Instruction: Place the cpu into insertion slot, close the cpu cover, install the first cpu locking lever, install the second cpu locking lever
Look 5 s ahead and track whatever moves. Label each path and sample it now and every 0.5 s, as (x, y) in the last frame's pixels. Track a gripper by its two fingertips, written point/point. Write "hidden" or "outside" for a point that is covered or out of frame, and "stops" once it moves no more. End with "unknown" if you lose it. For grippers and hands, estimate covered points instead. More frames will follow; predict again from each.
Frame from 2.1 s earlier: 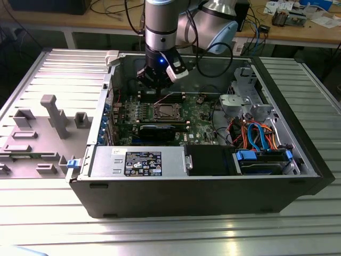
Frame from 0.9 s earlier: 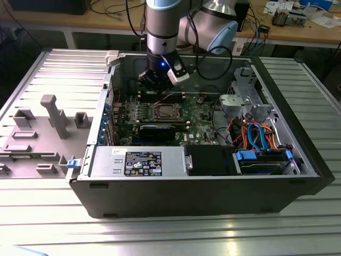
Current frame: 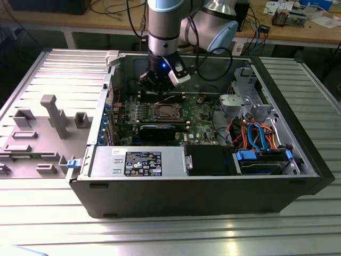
gripper: (159, 105)/(159, 105) (160, 105)/(160, 105) (162, 106)/(161, 106) (163, 106)/(163, 106) (165, 107)/(165, 107) (167, 107)/(166, 107) (168, 108)/(168, 108) (169, 107)/(169, 107) (169, 105)/(169, 105) (169, 107)/(169, 107) (169, 110)/(169, 110)

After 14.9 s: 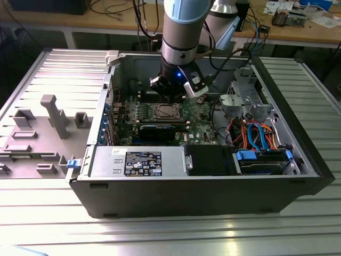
gripper: (171, 107)/(170, 107) (170, 104)/(170, 104) (170, 102)/(170, 102) (170, 102)/(170, 102) (170, 102)/(170, 102) (170, 103)/(170, 103) (170, 104)/(170, 104) (170, 105)/(170, 105) (170, 105)/(170, 105) (170, 101)/(170, 101) (170, 96)/(170, 96)

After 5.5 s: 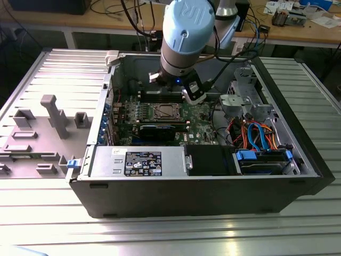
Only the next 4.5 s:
gripper: (170, 93)/(170, 93) (170, 95)/(170, 95) (170, 99)/(170, 99) (170, 104)/(170, 104) (170, 107)/(170, 107) (170, 108)/(170, 108) (170, 108)/(170, 108) (170, 110)/(170, 110) stops

